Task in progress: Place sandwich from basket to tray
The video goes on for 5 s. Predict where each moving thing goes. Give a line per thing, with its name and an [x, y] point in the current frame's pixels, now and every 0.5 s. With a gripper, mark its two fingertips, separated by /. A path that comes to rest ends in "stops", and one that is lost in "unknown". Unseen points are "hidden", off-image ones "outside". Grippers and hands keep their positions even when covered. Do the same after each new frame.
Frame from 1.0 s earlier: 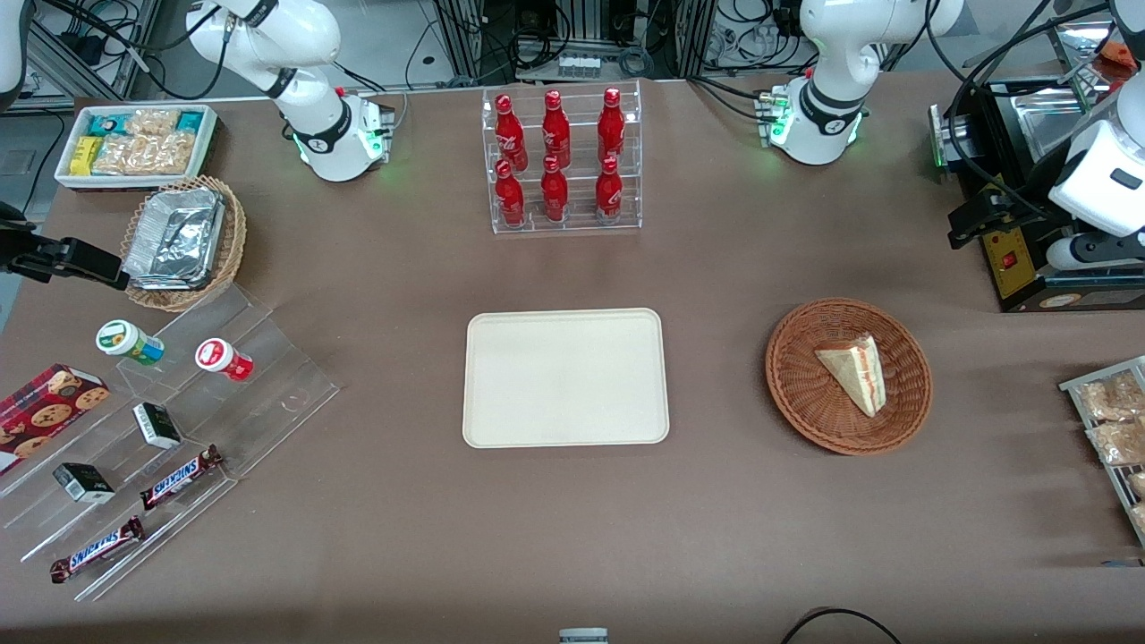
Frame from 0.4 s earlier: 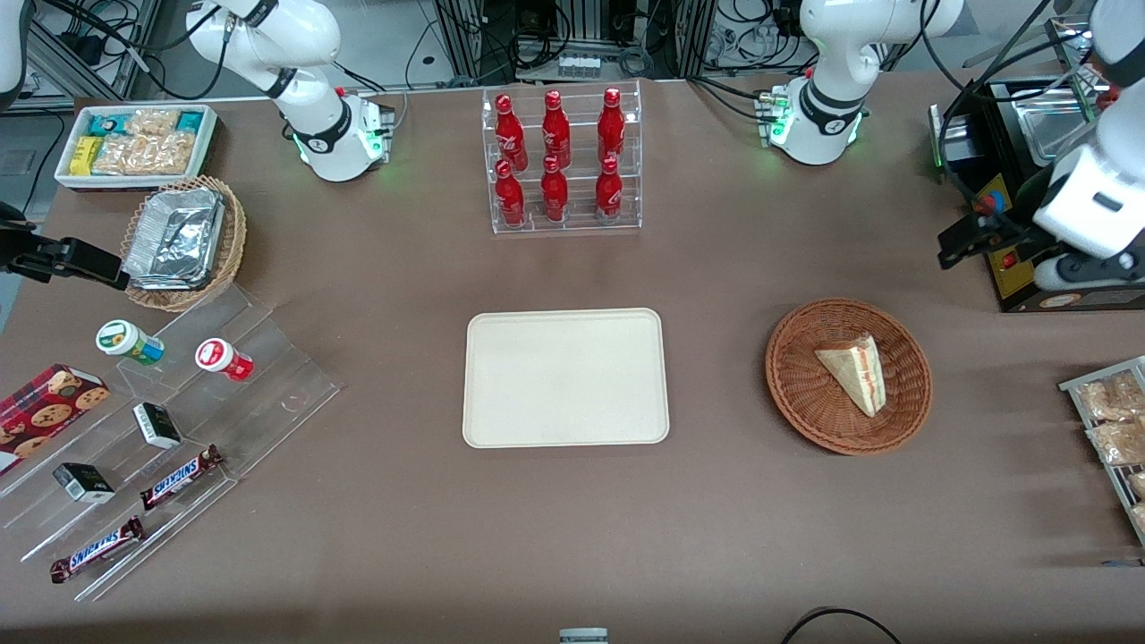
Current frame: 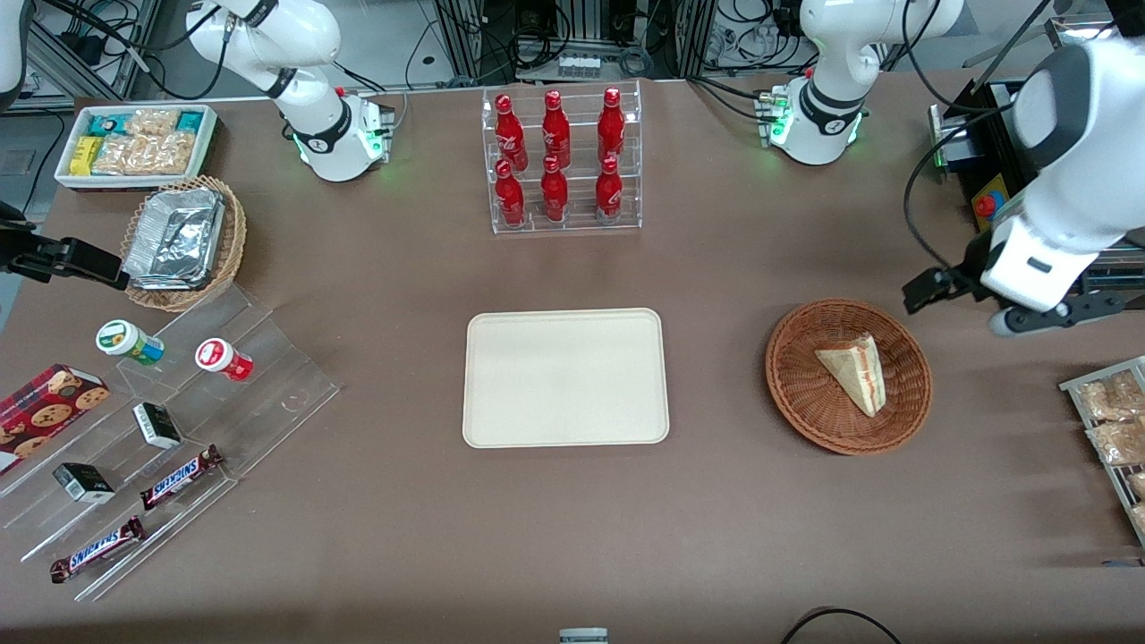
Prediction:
wrapped triangular sandwich: [855, 372] [855, 372] [855, 372] [855, 372] [855, 373] [864, 374] [858, 367] [762, 358] [680, 365] [635, 379] [605, 387]
gripper: [911, 308]/[972, 295] [877, 341]/[927, 325] [860, 362]/[902, 339] [844, 372]/[882, 348] [839, 367]/[862, 350] [851, 360]/[862, 353] [857, 351]/[866, 346] [758, 332]/[769, 330] [676, 334]/[687, 333] [628, 358]/[639, 357] [601, 364]/[611, 364]

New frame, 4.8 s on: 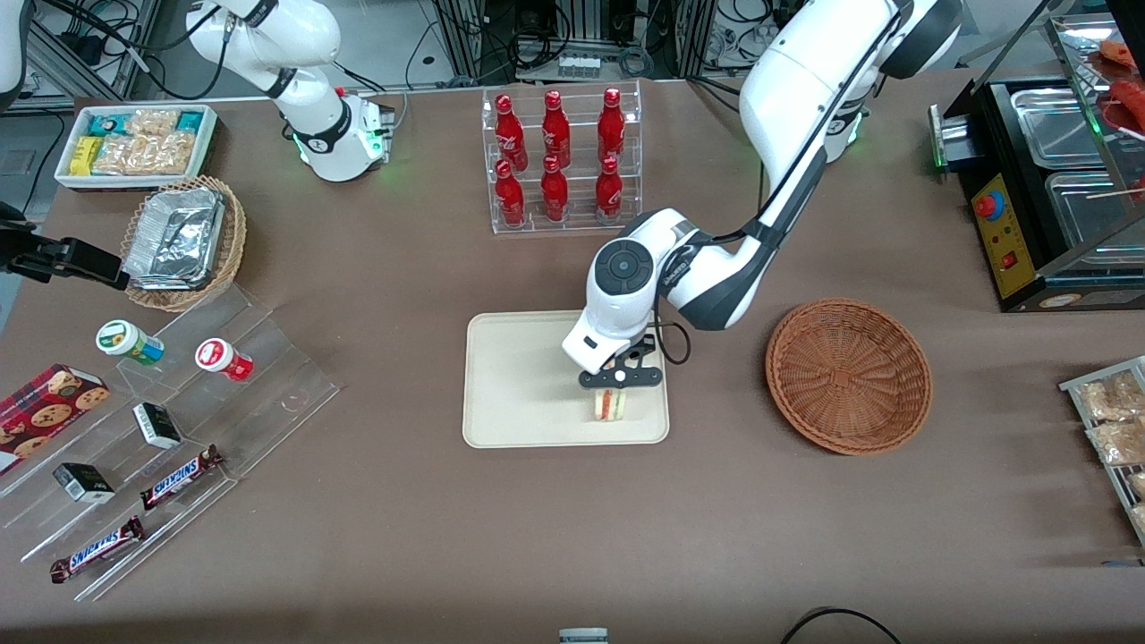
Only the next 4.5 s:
gripper: [608, 362]/[618, 362] [597, 368]/[607, 368] [599, 373]/[613, 372] [581, 375]/[627, 372] [585, 375]/[635, 370] [638, 378]/[693, 364] [750, 364]/[810, 352] [851, 322]/[918, 313] [910, 267]/[983, 264] [941, 244]/[1019, 238]

